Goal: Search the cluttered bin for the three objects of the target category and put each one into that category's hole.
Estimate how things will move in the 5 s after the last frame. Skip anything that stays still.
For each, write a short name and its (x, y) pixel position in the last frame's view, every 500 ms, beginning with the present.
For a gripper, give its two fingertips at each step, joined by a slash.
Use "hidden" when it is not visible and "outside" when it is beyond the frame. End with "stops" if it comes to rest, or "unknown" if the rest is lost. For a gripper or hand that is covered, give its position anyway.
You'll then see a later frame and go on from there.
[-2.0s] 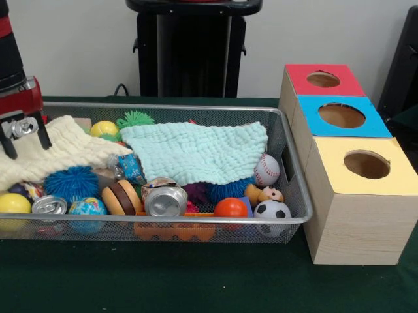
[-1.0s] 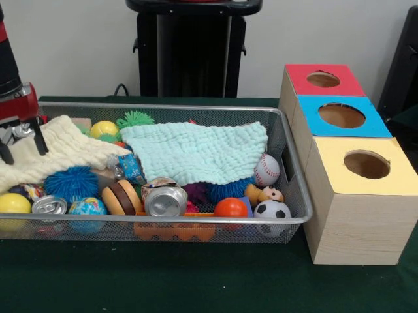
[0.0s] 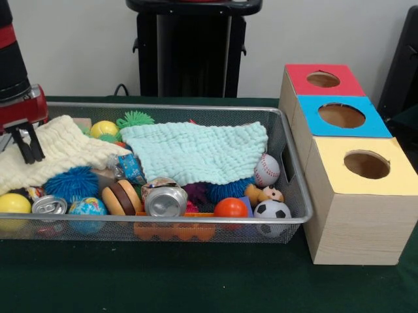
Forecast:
cream textured cloth: (48, 155) (48, 155) (49, 156) (51, 160) (51, 166) (52, 167) (52, 168) (53, 161) (70, 147) (113, 122) (170, 112)
multicoloured patterned scrunchie: (33, 184) (33, 184) (33, 184) (34, 186) hidden hidden hidden (39, 183) hidden (78, 146) (104, 137)
blue spiky ball with an eye: (72, 186) (72, 186) (72, 186) (74, 188) (78, 190) (78, 190) (78, 190) (77, 186) (82, 182) (86, 179) (87, 176)
gripper: (33, 164)/(33, 164) (49, 161)/(23, 169) (51, 161)/(25, 169) (61, 173)/(36, 181) (72, 187)/(47, 196) (62, 193)/(62, 193) (64, 193)/(64, 193) (65, 175)/(65, 175) (96, 141)/(96, 141) (149, 114)/(149, 114) (203, 107)/(203, 107)

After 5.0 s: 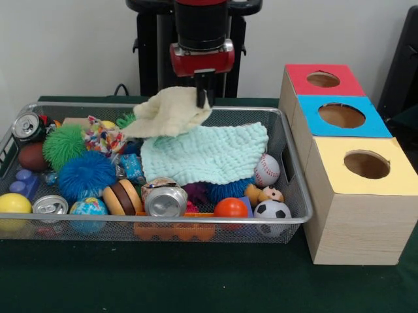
cream textured cloth: (170, 112) (189, 116) (191, 116) (189, 118) (185, 117) (164, 111) (159, 110) stops
multicoloured patterned scrunchie: (104, 137) (86, 154) stops
blue spiky ball with an eye: (87, 176) (75, 184) stops
gripper: (203, 107)/(203, 107) (224, 101)/(224, 101) (222, 103)/(222, 103) (231, 112)/(210, 113) (223, 110)/(202, 110) (181, 90)/(161, 90) (170, 78)/(149, 78) (174, 82)/(153, 83) (161, 109)/(137, 110) (128, 124)/(100, 124) (105, 132)/(79, 131)

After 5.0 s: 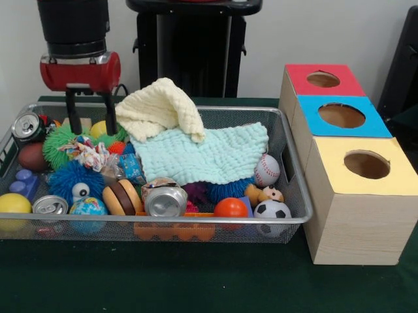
multicoloured patterned scrunchie: (87, 153) (87, 154) (90, 154) (90, 154) (90, 155) (90, 154) (87, 154) (88, 155) (91, 157) (93, 161) (91, 152)
gripper: (105, 132)/(79, 131) (101, 154)/(76, 154) (114, 164)/(90, 165) (118, 170)/(94, 171) (124, 177)/(100, 178) (109, 170)/(86, 172) (99, 159)/(76, 161) (104, 162)/(81, 165) (114, 174)/(92, 177) (116, 179)/(93, 182) (113, 170)/(91, 173)

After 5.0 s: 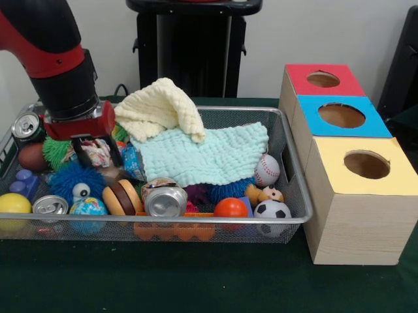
multicoloured patterned scrunchie: (91, 152) (83, 146) (83, 148) (86, 150) (85, 148) (79, 134) (120, 117) (169, 94) (207, 80) (242, 75) (273, 77)
gripper: (112, 167)/(89, 169) (95, 142)/(73, 144) (77, 141)/(77, 141) (80, 144)/(80, 144) (77, 140)/(77, 140) (74, 121)/(74, 121) (121, 99)/(121, 99) (172, 76)/(172, 76) (212, 65)/(212, 65) (252, 60)/(252, 60) (280, 60)/(280, 60)

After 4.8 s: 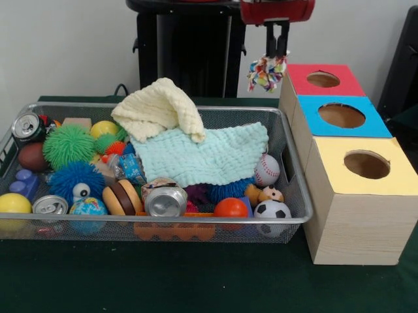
multicoloured patterned scrunchie: (267, 72) (287, 90) (306, 124) (330, 141) (352, 145) (363, 150) (368, 156) (373, 161) (372, 164) (372, 166) (374, 162)
gripper: (270, 58)/(270, 58) (293, 75)/(293, 75) (310, 108)/(310, 108) (338, 126)/(338, 126) (370, 135)/(370, 135) (381, 148)/(381, 148) (377, 166)/(377, 166) (364, 182)/(364, 182) (364, 186)/(340, 182) (367, 186)/(334, 180) (369, 175)/(337, 170)

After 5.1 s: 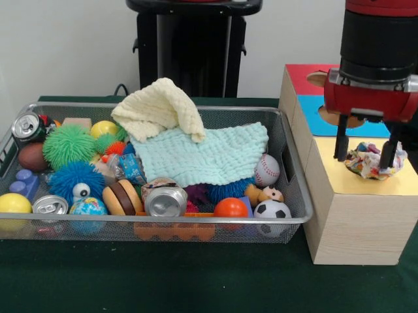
gripper: (374, 163)/(341, 158) (367, 137)/(367, 137) (372, 131)/(372, 131) (368, 140)/(368, 140) (349, 161)/(349, 161) (345, 169)/(345, 169) (344, 169)/(344, 169) stops

